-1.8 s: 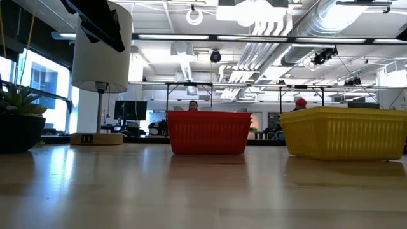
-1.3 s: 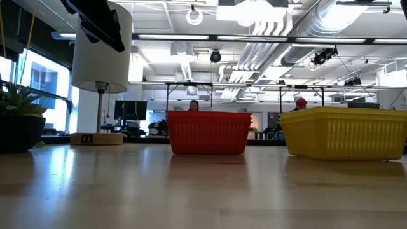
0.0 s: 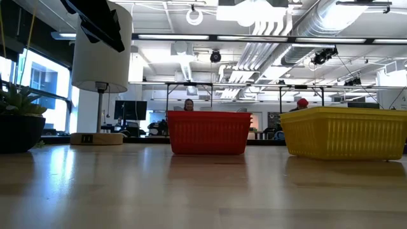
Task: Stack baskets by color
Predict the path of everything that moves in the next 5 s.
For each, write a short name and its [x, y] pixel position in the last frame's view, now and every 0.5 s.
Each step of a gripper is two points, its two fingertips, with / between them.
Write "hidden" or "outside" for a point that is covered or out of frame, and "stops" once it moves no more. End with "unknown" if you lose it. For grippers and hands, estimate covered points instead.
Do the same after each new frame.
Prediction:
translucent gray plastic basket: hidden [402, 113] [378, 29] [320, 23] [263, 42] [227, 49] [217, 45] [214, 46] [211, 64] [215, 91] [213, 103]
left gripper: [120, 52]/[125, 49] [120, 52]/[125, 49] [120, 52]/[125, 49] [126, 52]/[130, 48] [135, 51]/[139, 47] [137, 50]/[141, 46] [136, 50]/[140, 47] [135, 51]/[139, 48] [134, 52]/[138, 48] stops
right gripper: outside outside outside [322, 33]/[327, 34] [254, 41]/[258, 43] [226, 43]/[229, 45] [219, 41]/[222, 43] [219, 43]/[221, 45] [212, 64]/[215, 66] [214, 90]/[216, 92] [213, 105]/[215, 106]

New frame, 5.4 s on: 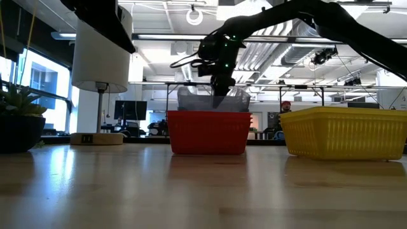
translucent gray plastic basket: [214, 107] [214, 107] [214, 108] [215, 109] [215, 112] [215, 115] stops
left gripper: [132, 54]/[135, 51] [132, 54]/[135, 51] [131, 54]/[135, 51] [130, 55]/[135, 51] [128, 61]/[132, 58] [125, 68]/[129, 65] [121, 73]/[126, 69] [116, 64]/[121, 60] [107, 57]/[112, 52] [103, 68]/[106, 63] [104, 66]/[107, 60]
right gripper: [212, 108]/[215, 109] [213, 107]/[216, 109] [216, 108]/[219, 110] [219, 109]/[222, 111] [223, 99]/[226, 101] [227, 87]/[230, 88] [232, 78]/[235, 79] [243, 81]/[246, 82] [263, 71]/[266, 73] [291, 55]/[294, 58] [307, 58]/[309, 61]

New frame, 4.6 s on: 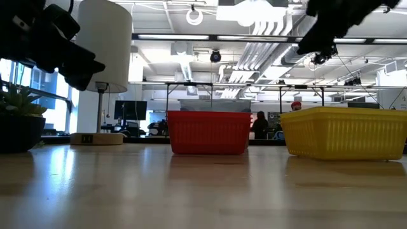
left gripper: [102, 71]/[106, 66] [104, 64]/[107, 59] [105, 60]/[108, 55] stops
right gripper: [297, 52]/[300, 55] [310, 60]/[312, 63] [312, 77]/[314, 80] stops

